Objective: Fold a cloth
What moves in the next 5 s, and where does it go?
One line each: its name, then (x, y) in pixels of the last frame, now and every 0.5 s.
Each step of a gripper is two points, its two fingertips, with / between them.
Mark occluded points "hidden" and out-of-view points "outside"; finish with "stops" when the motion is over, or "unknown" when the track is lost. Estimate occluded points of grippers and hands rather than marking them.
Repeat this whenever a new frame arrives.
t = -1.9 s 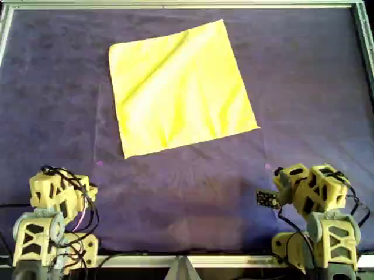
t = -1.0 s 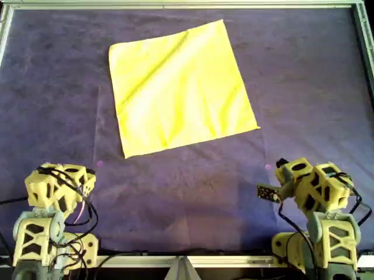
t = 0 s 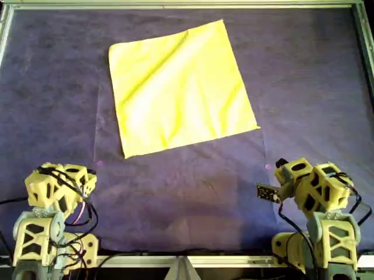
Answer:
left gripper: (90, 170)/(95, 172) (89, 167)/(94, 169) (98, 166)/(103, 168) (106, 165)/(112, 167) (115, 164)/(121, 167) (119, 155)/(129, 158) (121, 150)/(131, 154) (120, 148)/(130, 152) (121, 146)/(129, 149) (122, 143)/(128, 145) (124, 139)/(127, 141)
right gripper: (276, 163)/(281, 159) (279, 153)/(284, 150) (275, 154)/(280, 150) (271, 154)/(277, 150) (268, 154)/(273, 150) (259, 144)/(265, 138) (254, 136)/(260, 129) (251, 130)/(257, 122) (246, 124)/(252, 118) (241, 120)/(247, 114) (237, 115)/(241, 110)

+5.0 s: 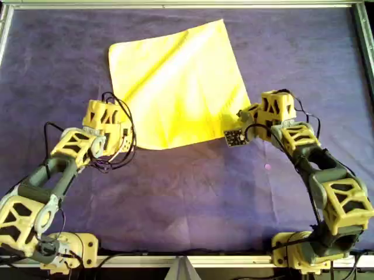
yellow cloth: (178, 89) (178, 89) (178, 90) (185, 100) (185, 96) (185, 86) (185, 79) (185, 75) stops
left gripper: (124, 139)/(127, 141) (124, 139)/(127, 141) (124, 139)/(127, 141) (121, 146)/(124, 148) (120, 132)/(124, 134) (119, 99)/(122, 101) (123, 72)/(126, 74) (125, 61)/(129, 63) (122, 57)/(128, 59) (119, 54)/(126, 57) (109, 60)/(117, 62)
right gripper: (237, 115)/(241, 110) (238, 117)/(241, 114) (240, 120)/(243, 117) (245, 143)/(248, 140) (246, 129)/(249, 126) (239, 92)/(243, 89) (235, 67)/(239, 64) (234, 54)/(238, 51) (235, 53)/(241, 47) (239, 55)/(244, 46) (250, 51)/(255, 43)

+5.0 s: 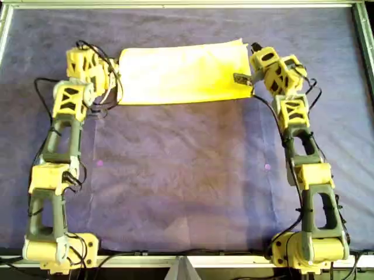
left gripper: (109, 60)/(117, 62) (85, 36)/(95, 60) (81, 68)/(90, 88) (77, 100)/(86, 117) (72, 132)/(82, 145) (84, 141)/(91, 154) (89, 145)/(95, 158) (89, 136)/(96, 145) (105, 112)/(113, 117) (118, 93)/(127, 98) (122, 87)/(129, 91)
right gripper: (250, 51)/(255, 43) (270, 35)/(276, 27) (279, 71)/(285, 63) (288, 108)/(294, 99) (296, 144)/(303, 135) (286, 139)/(292, 131) (276, 138)/(281, 131) (267, 131)/(272, 124) (255, 110)/(261, 104) (246, 104)/(252, 96) (242, 95)/(248, 86)

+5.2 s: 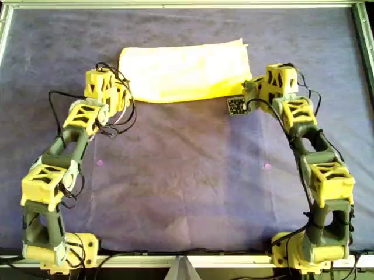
yellow cloth: (185, 72) (185, 72) (185, 73) (184, 73) (185, 84) (183, 101) (185, 118) (185, 123) stops
left gripper: (123, 86)/(129, 90) (124, 87)/(128, 89) (124, 87)/(128, 89) (124, 87)/(128, 89) (124, 96)/(127, 98) (120, 115)/(123, 117) (116, 131)/(119, 133) (115, 137)/(121, 141) (105, 146)/(113, 150) (102, 147)/(109, 153) (99, 148)/(105, 155)
right gripper: (241, 90)/(247, 81) (242, 90)/(246, 83) (241, 91)/(245, 86) (240, 92)/(243, 88) (244, 102)/(247, 99) (248, 116)/(251, 113) (250, 140)/(252, 136) (250, 145)/(255, 139) (257, 149)/(262, 142) (256, 153)/(261, 146) (254, 157)/(260, 150)

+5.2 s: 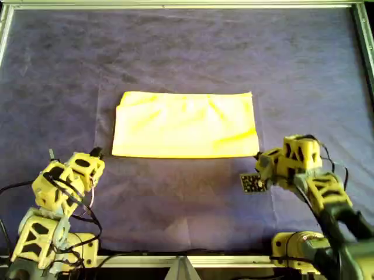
yellow cloth: (186, 125) (186, 125) (185, 125) (182, 124) (177, 124) (159, 123) (150, 123) stops
right gripper: (254, 159)/(259, 152) (250, 149)/(255, 143) (246, 138)/(250, 133) (240, 127)/(244, 123) (222, 118)/(225, 115) (155, 118)/(157, 114) (125, 127)/(127, 123) (119, 143)/(121, 139) (141, 142)/(144, 135) (171, 137)/(175, 126) (217, 166)/(222, 155)

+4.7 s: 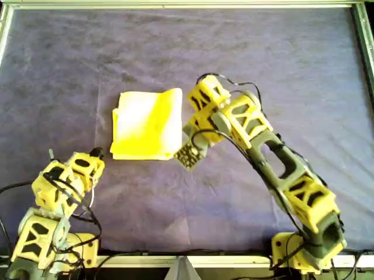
left gripper: (98, 148)/(103, 156) (97, 149)/(103, 156) (92, 151)/(96, 157) (81, 149)/(86, 152) (77, 152)/(82, 153) (81, 168)/(85, 170) (82, 172)/(86, 174) stops
right gripper: (182, 135)/(188, 123) (241, 187)/(245, 177) (286, 132)/(292, 124) (286, 139)/(292, 133) (292, 138)/(298, 135) (286, 159)/(290, 155) (282, 169)/(287, 165) stops

